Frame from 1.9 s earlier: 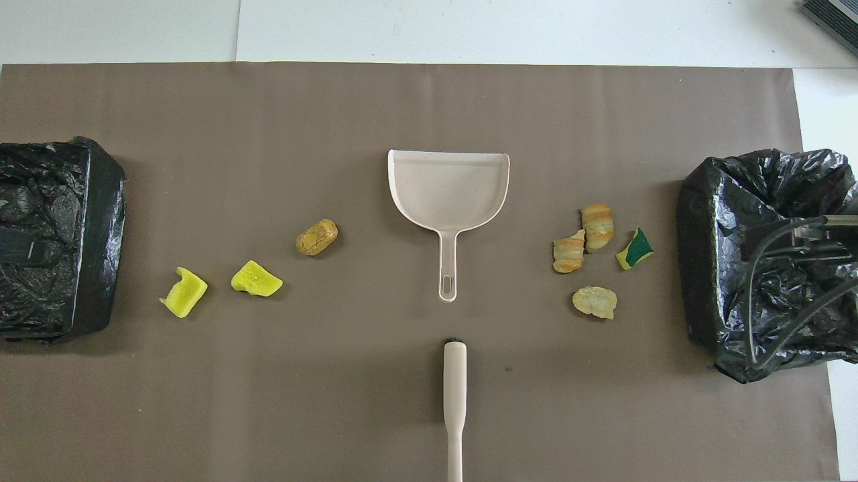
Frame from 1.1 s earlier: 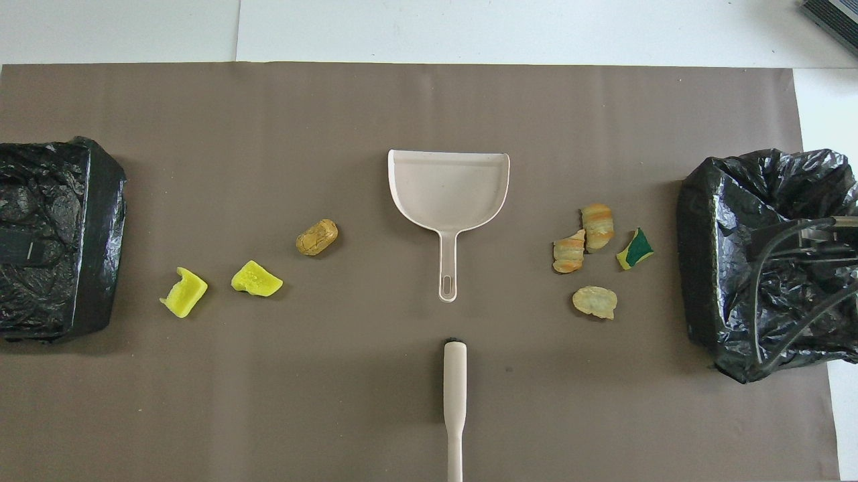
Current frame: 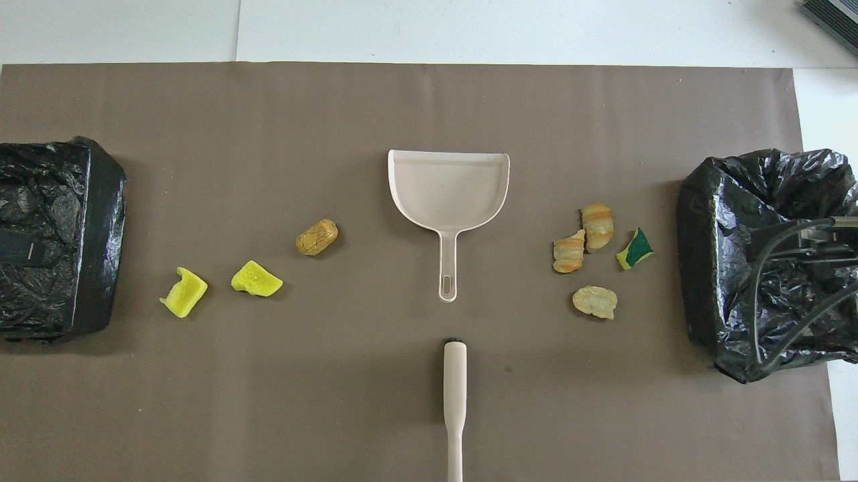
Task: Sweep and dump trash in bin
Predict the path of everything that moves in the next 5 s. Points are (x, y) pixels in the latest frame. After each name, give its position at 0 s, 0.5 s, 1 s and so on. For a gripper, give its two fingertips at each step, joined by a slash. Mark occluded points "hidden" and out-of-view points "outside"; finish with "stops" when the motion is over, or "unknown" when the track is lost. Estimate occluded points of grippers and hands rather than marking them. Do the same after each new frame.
beige hand brush: (454, 416) (454, 416) (454, 416) (454, 416) (454, 416) (454, 416) (454, 416) (454, 416) (454, 416) (454, 416) (439, 407)
robot's left gripper: (32, 254)/outside (32, 254)/outside (38, 255)/outside (149, 282)/(67, 263) (296, 335)/(223, 318) (392, 384)/(328, 372) (451, 428)/(392, 415) (480, 456)/(427, 447) (480, 469)/(427, 462) (477, 464)/(434, 462) (458, 449)/(444, 450)
robot's right gripper: (829, 257)/(751, 252) (829, 257)/(751, 252) (827, 252)/(749, 247) (827, 249)/(749, 245) (826, 250)/(748, 245) (832, 254)/(753, 250) (747, 222)/(679, 223) (609, 202)/(553, 205) (506, 237)/(452, 233) (475, 253)/(425, 252) (466, 263)/(427, 263)

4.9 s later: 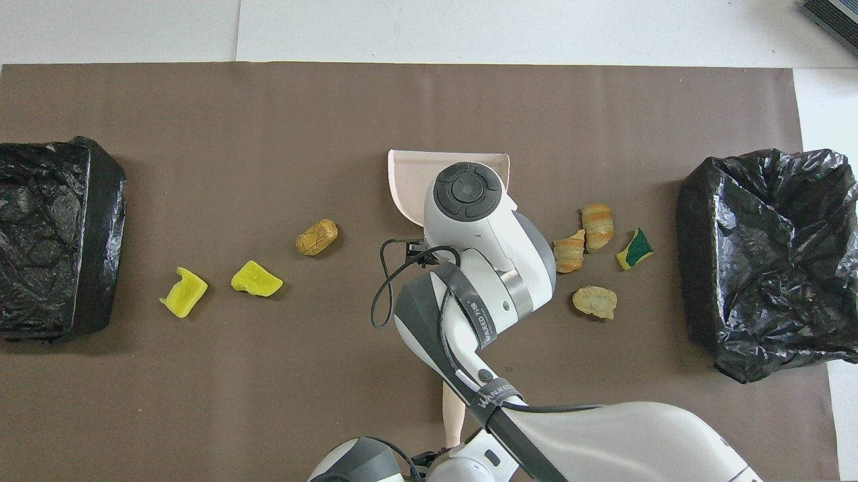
beige dustpan: (449, 204) (444, 199) (447, 215) (438, 245) (413, 275) (400, 276) stops
beige hand brush: (453, 411) (400, 396) (308, 372) (222, 347) (170, 332) (155, 328) (195, 312) (263, 300) (329, 310) (360, 316) (343, 307)
yellow sponge piece: (184, 292) (184, 292) (184, 292) (184, 292) (184, 292) (187, 290) (220, 271) (287, 255) (358, 270) (395, 280) (390, 280)
yellow sponge piece: (256, 280) (256, 280) (256, 280) (256, 280) (256, 280) (256, 280) (268, 277) (305, 282) (366, 299) (409, 303) (407, 302)
brown nugget: (316, 237) (316, 237) (316, 237) (316, 237) (316, 237) (316, 237) (316, 237) (330, 243) (375, 256) (406, 260) (402, 256)
robot's left gripper: (462, 453)/(445, 453) (419, 437)/(405, 438) (327, 414)/(311, 419) (240, 371)/(225, 378) (181, 353)/(165, 360) (164, 358)/(149, 364) (209, 333)/(194, 337) (273, 324)/(259, 324) (337, 344)/(324, 341) (364, 344)/(351, 341) (346, 336)/(332, 333)
robot's right gripper: (471, 263)/(423, 262) (456, 259)/(440, 259) (523, 243)/(509, 254) (527, 263)/(522, 280) (486, 284)/(483, 300) (475, 287)/(471, 303) stops

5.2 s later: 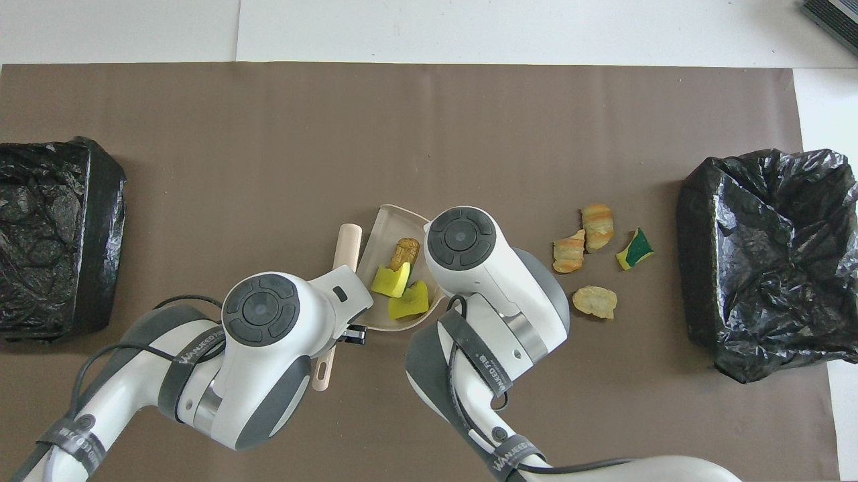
beige dustpan: (406, 272) (475, 219) (628, 190) (785, 223) (817, 269) (830, 271) (846, 263) (850, 252) (806, 232) (704, 201) (576, 183)
beige hand brush: (337, 304) (313, 289) (336, 303) (405, 376) (413, 418) (415, 429) stops
yellow sponge piece: (391, 278) (459, 227) (608, 199) (763, 236) (785, 277) (758, 291) (743, 293) (743, 293) (743, 293) (743, 293) hidden
yellow sponge piece: (409, 301) (472, 252) (624, 228) (783, 262) (817, 296) (804, 297) (794, 295) hidden (806, 299) stops
brown nugget: (405, 254) (477, 204) (625, 170) (771, 204) (781, 242) (767, 249) (751, 246) (746, 244) hidden (747, 245) (747, 245)
robot's left gripper: (340, 332)/(326, 330) (319, 318)/(304, 317) (342, 331)/(328, 331) (424, 422)/(409, 423) (426, 465)/(412, 467) (426, 469)/(412, 470) (424, 468)/(408, 469) (435, 456)/(391, 457) (401, 347)/(344, 341) (275, 251)/(208, 237) (146, 220)/(66, 201)
robot's right gripper: (477, 289)/(471, 305) (553, 251)/(545, 267) (726, 222)/(717, 239) outside outside outside outside outside outside (832, 228)/(820, 250) (646, 242)/(630, 256)

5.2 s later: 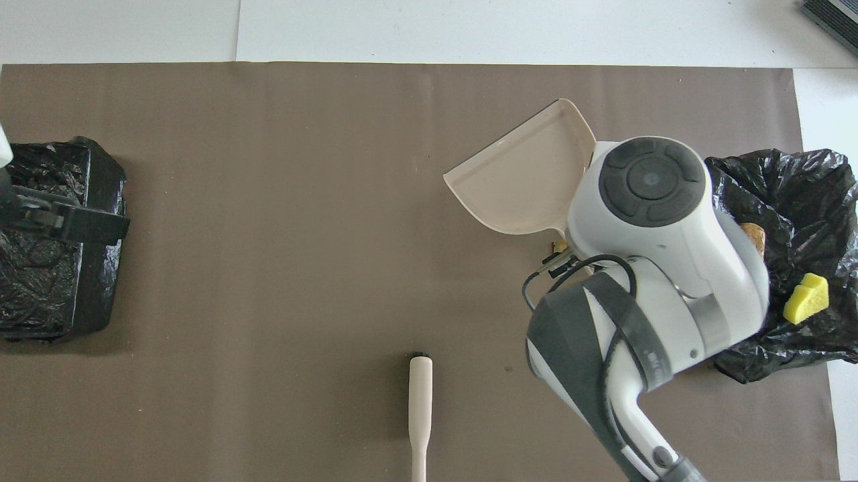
beige dustpan: (534, 179) (451, 172) (419, 176) (413, 181) stops
beige hand brush: (420, 428) (420, 428) (420, 428) (420, 428) (420, 428) (420, 428) (420, 428) (420, 428) (421, 428) (434, 422) (525, 373)
robot's left gripper: (121, 226)/(37, 205) (98, 226)/(13, 206) (89, 223)/(2, 203) (86, 227)/outside (86, 227)/outside (100, 221)/(13, 199) (238, 181)/(167, 156) (364, 196)/(305, 178) (423, 225)/(372, 214) (423, 225)/(374, 217) (434, 227)/(386, 220)
robot's right gripper: (600, 245)/(582, 256) (461, 234)/(444, 236) (413, 244)/(397, 242) (444, 257)/(392, 253) (486, 300)/(423, 298) (472, 375)/(408, 377) (453, 464)/(393, 469) (441, 481)/outside outside (435, 476)/(421, 476) (536, 426)/(521, 426)

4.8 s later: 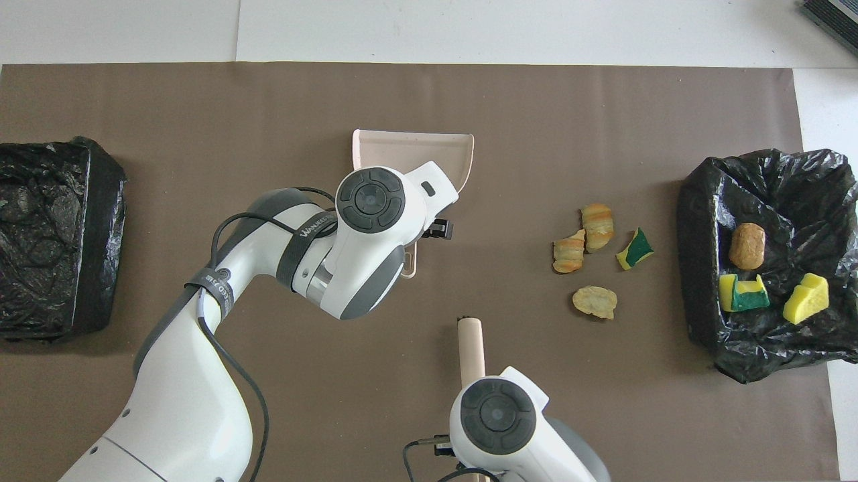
beige dustpan: (412, 182) (412, 182) (412, 176) (410, 173) (404, 175) (387, 194) (376, 221) (387, 248) (394, 268) stops
beige hand brush: (475, 399) (595, 337) (633, 301) (638, 288) (585, 311) (622, 292) (646, 305) (567, 316) (484, 329) (505, 328) (530, 341)
striped bread piece: (597, 226) (597, 226) (597, 226) (588, 229) (553, 239) (513, 243) (509, 244) (481, 244) (438, 243) (405, 241) (400, 241)
striped bread piece: (568, 252) (568, 252) (568, 252) (562, 256) (536, 274) (522, 282) (521, 284) (493, 286) (451, 294) (426, 302) (426, 301)
pale bread piece: (594, 303) (594, 303) (594, 303) (589, 303) (557, 314) (536, 312) (535, 316) (501, 318) (475, 320) (444, 345) (438, 347)
green and yellow sponge wedge: (634, 249) (634, 249) hidden hidden hidden (579, 266) (565, 254) (519, 252) (461, 255) (426, 259) (424, 260)
robot's left gripper: (433, 228)/(385, 221) (431, 227)/(388, 221) (403, 213)/(387, 209) (398, 214)/(382, 208) (385, 214)/(371, 205) (347, 221)/(338, 205) (325, 232)/(322, 215) (330, 266)/(329, 249) (335, 281)/(334, 264) stops
robot's right gripper: (481, 450)/(466, 451) (606, 384)/(590, 385) (679, 324)/(664, 330) (685, 311)/(670, 316) (604, 346)/(590, 350) (633, 332)/(617, 335) (673, 346)/(658, 349) (582, 359)/(568, 360) (488, 374)/(474, 374) (482, 377)/(467, 378) (561, 383)/(545, 386)

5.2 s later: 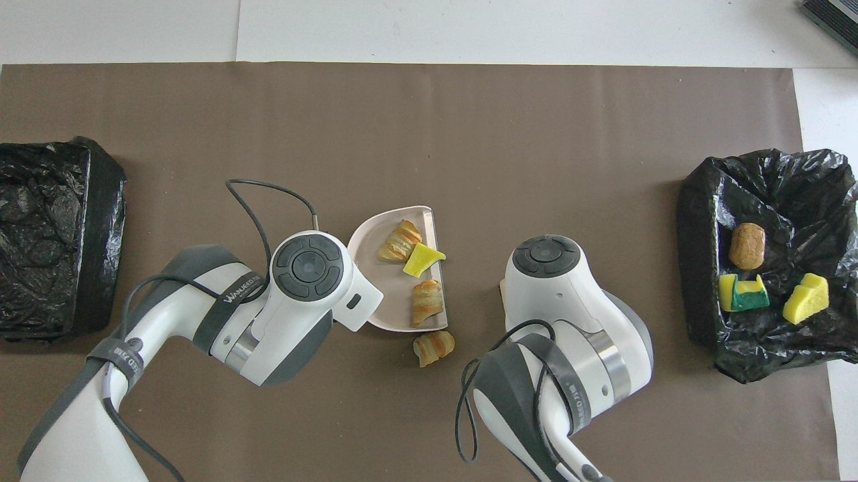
beige dustpan: (389, 270) (388, 267) (385, 258) (374, 256) (307, 231) (288, 242) (321, 254) stops
beige hand brush: (520, 356) (470, 369) (463, 375) hidden hidden hidden (439, 379) (427, 339) (422, 337) hidden (406, 374)
striped bread piece: (399, 241) (399, 237) (397, 228) (387, 225) (320, 200) (305, 212) (334, 225) stops
striped bread piece: (426, 301) (429, 293) (433, 270) (429, 270) (415, 252) (412, 253) (417, 252) (411, 249) (403, 247) stops
pale bread piece: (433, 348) (432, 348) (430, 348) (432, 348) (432, 348) (431, 348) (424, 348) (401, 321) stops
green and yellow sponge wedge: (424, 260) (424, 255) (422, 243) (411, 242) (344, 219) (326, 232) (354, 244) stops
robot's left gripper: (328, 295)/(324, 261) (315, 284)/(311, 260) (317, 276)/(314, 260) (299, 264)/(298, 247) (213, 236)/(213, 218) (204, 249)/(204, 232) (243, 264)/(242, 247) stops
robot's right gripper: (544, 399)/(529, 402) (483, 417)/(469, 419) (483, 426)/(468, 428) (488, 433)/(473, 431) (466, 447)/(451, 442) (450, 449)/(435, 445) (428, 427)/(415, 423) (428, 383)/(415, 382) (434, 397)/(419, 395) (409, 434)/(396, 428) (389, 405)/(376, 401)

